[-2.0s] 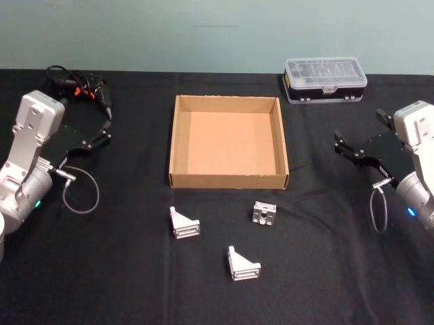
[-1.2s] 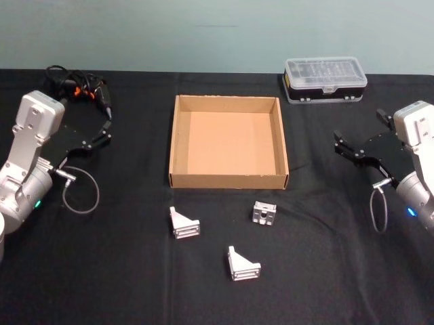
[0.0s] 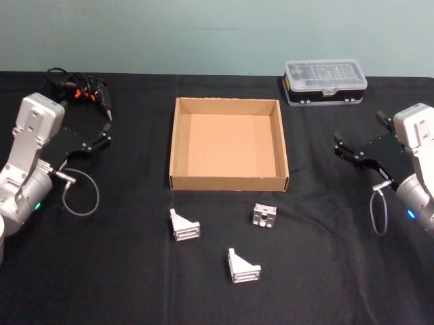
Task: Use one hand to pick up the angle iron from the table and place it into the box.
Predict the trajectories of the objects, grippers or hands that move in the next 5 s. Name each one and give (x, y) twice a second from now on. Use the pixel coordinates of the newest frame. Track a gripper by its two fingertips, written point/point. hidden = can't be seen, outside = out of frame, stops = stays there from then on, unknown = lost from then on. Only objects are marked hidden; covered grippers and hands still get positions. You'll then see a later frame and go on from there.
small silver angle bracket: (264, 214) (264, 214) (264, 214) (264, 214) (264, 214) (264, 214) (264, 214) (264, 214) (264, 214) (262, 210) (261, 184)
robot's right gripper: (337, 135)/(377, 115) (330, 130)/(368, 106) (309, 141)/(339, 106) (282, 185)/(302, 145) (268, 221)/(280, 179) (258, 235)/(268, 192) (257, 239)/(265, 198) (255, 243)/(260, 204) (256, 233)/(259, 212) (257, 223)/(258, 219) (255, 195)/(256, 190)

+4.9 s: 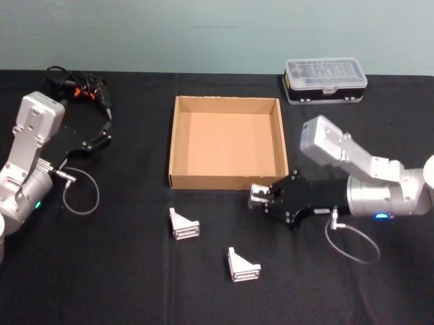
small silver angle bracket: (260, 196) (264, 133) (258, 129) (248, 134) (244, 138) stops
robot's right gripper: (255, 208)/(256, 203) (259, 139)/(261, 135) (251, 128)/(253, 124) (246, 133)/(248, 129) (244, 139)/(251, 121) (259, 132)/(278, 97) (286, 156)/(303, 114) (302, 201)/(302, 154) (283, 218)/(279, 168) (253, 243)/(248, 192) (244, 277)/(233, 226)

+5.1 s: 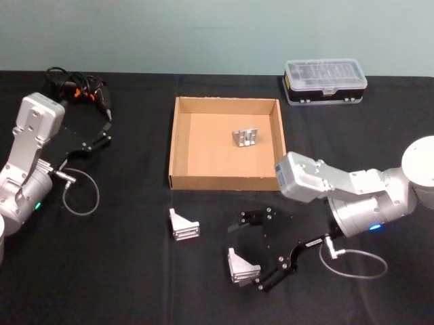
triangular silver angle bracket: (243, 266) (243, 266) (243, 266) (243, 266) (241, 264) (238, 250) (231, 188) (230, 145) (227, 137) (222, 151) (220, 156)
robot's right gripper: (244, 282)/(233, 232) (241, 287)/(230, 238) (237, 287)/(227, 239) (235, 287)/(225, 240) (229, 281)/(223, 252) (227, 275)/(222, 249) (219, 190)/(220, 164) (216, 135)/(222, 112) (214, 146)/(219, 125) (214, 150)/(219, 130) (214, 159)/(223, 124)

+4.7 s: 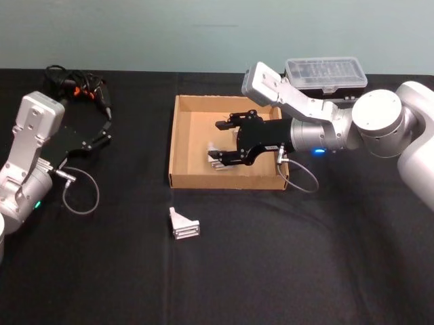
triangular silver angle bracket: (184, 225) (184, 225) (184, 225) (184, 225) (184, 225) (184, 225) (184, 225) (184, 225) (184, 225) (183, 223) (194, 178)
robot's right gripper: (213, 154)/(219, 129) (217, 156)/(227, 117) (212, 165)/(218, 120) (191, 201)/(191, 152) (184, 226)/(182, 179) (184, 238)/(182, 194) (180, 243)/(176, 199) (179, 247)/(175, 204) (178, 244)/(175, 201) (174, 237)/(172, 210) (172, 230)/(170, 206)

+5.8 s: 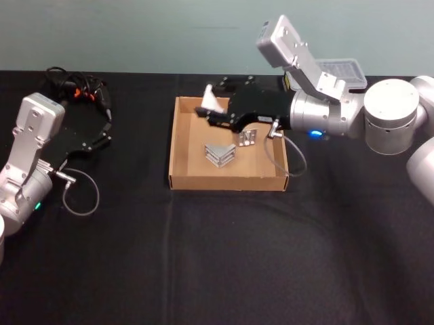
triangular silver angle bracket: (212, 104) (237, 108) (240, 111) (227, 111) (217, 114) (214, 120) (212, 126) stops
robot's right gripper: (199, 110)/(209, 89) (229, 109)/(241, 92) (232, 117)/(243, 100) (216, 114)/(227, 98) (206, 119)/(216, 102) (201, 126)/(218, 98) (211, 110)/(234, 78) (265, 98)/(299, 69) (316, 116)/(355, 96) (316, 125)/(355, 107) (317, 125)/(355, 107)

